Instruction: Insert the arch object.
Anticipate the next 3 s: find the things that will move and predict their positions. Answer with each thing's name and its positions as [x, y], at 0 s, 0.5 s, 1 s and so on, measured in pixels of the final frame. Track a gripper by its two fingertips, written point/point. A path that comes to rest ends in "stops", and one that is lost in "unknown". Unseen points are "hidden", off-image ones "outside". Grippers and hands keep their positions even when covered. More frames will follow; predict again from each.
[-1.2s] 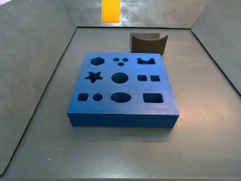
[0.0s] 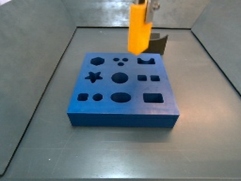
orange arch block: [139, 29] [141, 40] [145, 48] [152, 44] [152, 44] [147, 47] [144, 58]
gripper: [150, 20]/[136, 16] [151, 37]/[141, 31] [147, 46]/[143, 39] [154, 40]/[153, 34] [153, 42]/[152, 35] [148, 45]/[146, 39] [145, 59]/[144, 52]

